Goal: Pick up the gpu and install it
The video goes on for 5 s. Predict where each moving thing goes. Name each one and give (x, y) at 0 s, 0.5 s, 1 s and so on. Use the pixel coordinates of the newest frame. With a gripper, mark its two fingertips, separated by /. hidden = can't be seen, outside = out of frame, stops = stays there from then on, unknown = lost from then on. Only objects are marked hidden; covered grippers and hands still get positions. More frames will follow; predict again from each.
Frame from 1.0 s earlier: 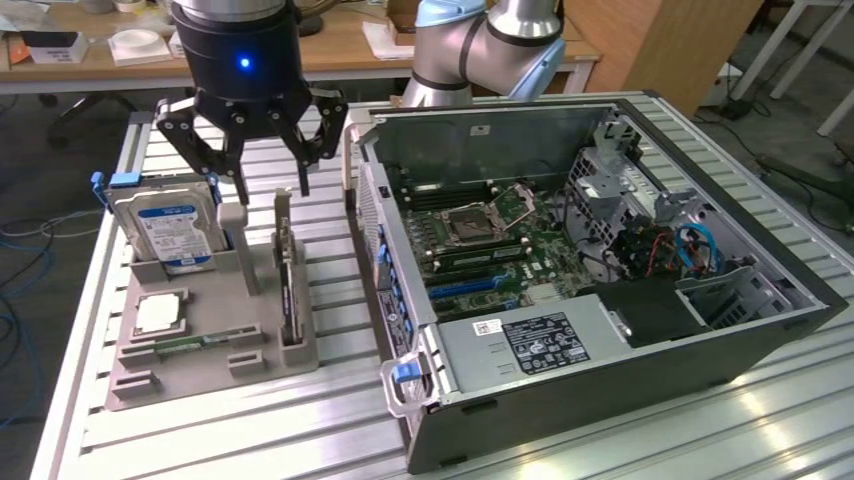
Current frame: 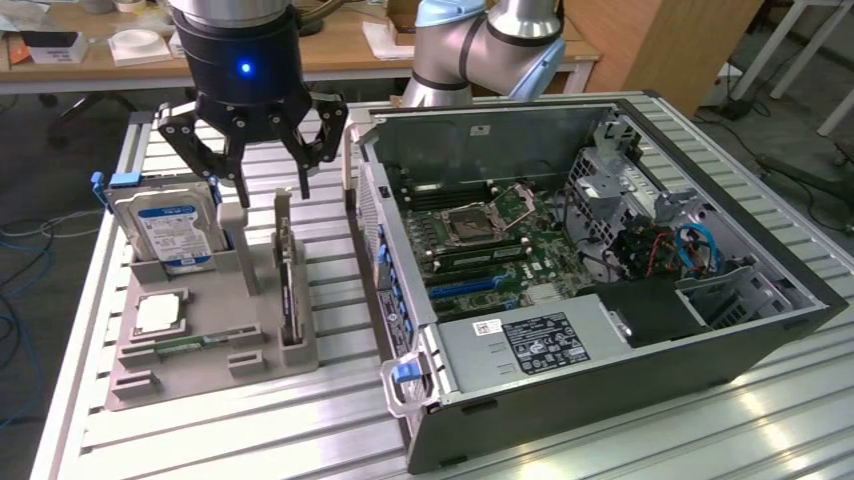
gripper: (302, 198)/(249, 206) (302, 199)/(249, 207) (302, 201)/(249, 209) (303, 202)/(250, 210) (303, 203)/(250, 211) (303, 204)/(250, 213) (303, 206)/(251, 214) (303, 208)/(251, 216) (304, 210)/(252, 219) stops

